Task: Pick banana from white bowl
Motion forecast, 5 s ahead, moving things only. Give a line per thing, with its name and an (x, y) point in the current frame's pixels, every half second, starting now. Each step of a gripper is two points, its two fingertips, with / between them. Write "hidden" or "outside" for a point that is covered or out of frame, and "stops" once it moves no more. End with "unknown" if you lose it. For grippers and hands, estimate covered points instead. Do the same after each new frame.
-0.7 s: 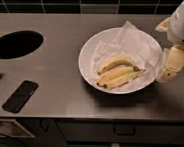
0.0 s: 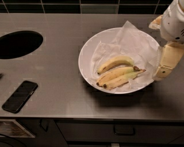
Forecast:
robot gripper: (155, 79)/(150, 27) (142, 74)/(132, 24) (128, 69)/(119, 28) (118, 66)/(109, 35) (117, 67)/(108, 40) (116, 67)/(109, 44) (116, 66)/(110, 47) (115, 65)/(111, 50) (116, 66)/(111, 52) (116, 67)/(112, 54) (116, 69)/(112, 56)

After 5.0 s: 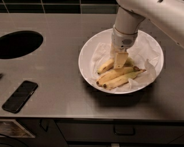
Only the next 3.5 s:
robot gripper: (116, 69)/(112, 56) (114, 69)/(110, 55) (113, 68)/(109, 55) (112, 68)/(108, 56) (113, 68)/(109, 57) (113, 68)/(110, 59) (114, 68)/(111, 60) (113, 66)/(110, 59)

